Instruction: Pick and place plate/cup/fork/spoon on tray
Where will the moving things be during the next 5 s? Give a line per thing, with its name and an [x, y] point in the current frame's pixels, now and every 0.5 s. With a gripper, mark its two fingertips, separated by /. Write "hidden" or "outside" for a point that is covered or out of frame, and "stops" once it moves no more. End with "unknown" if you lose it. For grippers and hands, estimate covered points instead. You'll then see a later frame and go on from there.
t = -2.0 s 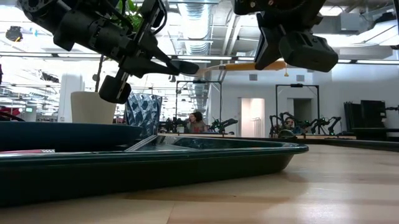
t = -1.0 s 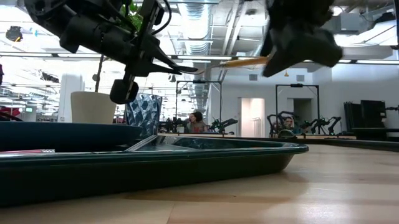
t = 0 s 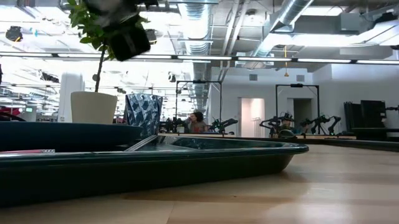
orange-handled spoon: hidden [30, 29] [23, 34] [17, 38] [18, 39] [20, 59] [27, 115] [37, 157] stops
red-handled fork: [62, 151] [62, 151] [73, 150] [82, 149] [82, 149] [76, 150] [52, 153] [56, 154] stops
dark green tray: [131, 166] [131, 166] [131, 166] [131, 166] [131, 166] [132, 167] [135, 173] stops
robot's left gripper: [126, 16]/[126, 16] outside outside outside outside [97, 40]/[97, 40] [122, 85]/[116, 84] [141, 86]/[121, 84] outside outside outside
robot's right gripper: outside outside outside outside outside outside outside outside [278, 98]/[284, 94] [117, 25]/[141, 55] [97, 49]/[126, 85]

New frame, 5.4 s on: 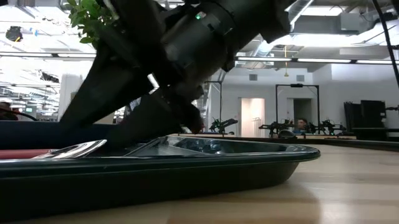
orange-handled spoon: [37, 157] [28, 154] [23, 147] [31, 131] [39, 126] [42, 138] [44, 146] hidden hidden hidden hidden
robot's right gripper: [64, 115]/[104, 141] [64, 125]/[97, 145] [83, 136]/[86, 138] [119, 65]/[120, 67] [153, 89]/[154, 91] [151, 106]/[153, 108] [147, 118]/[160, 128] [121, 58]/[142, 81] [89, 56]/[91, 57] [64, 128]/[65, 128] [46, 144]/[47, 144]

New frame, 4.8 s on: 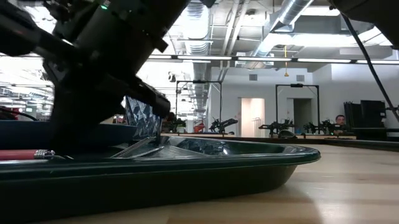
red-handled fork: [50, 154] [50, 154] [36, 157] [36, 157] [36, 157] [36, 157] [37, 157] [37, 157] [37, 157] [35, 157] [30, 157]
robot's left gripper: outside outside outside outside outside [47, 31]/[47, 31] [37, 40]/[37, 40] outside outside outside outside
robot's right gripper: [49, 138]/[50, 138] [39, 144]/[40, 145] [22, 153]/[23, 153] outside/[1, 97] outside [68, 176]/[70, 176] [90, 175]/[93, 175] [80, 168]/[83, 168] [97, 31]/[99, 33] [101, 6]/[103, 8] [101, 4]/[103, 6]

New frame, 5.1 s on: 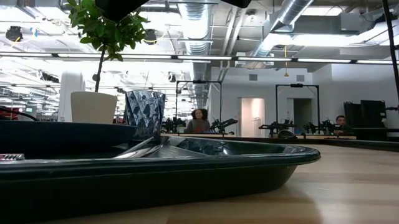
robot's right gripper: [101, 4]/[103, 6] [101, 4]/[103, 6] [100, 4]/[102, 6] [100, 4]/[102, 6] outside outside outside outside outside outside outside

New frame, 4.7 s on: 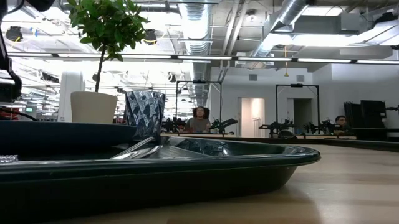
robot's left gripper: outside outside outside outside outside outside [45, 16]/[45, 16] stops
robot's right gripper: outside [319, 5]/[317, 8] [318, 16]/[316, 19] [316, 30]/[314, 33] [316, 37]/[313, 40] [315, 40]/[313, 43] stops

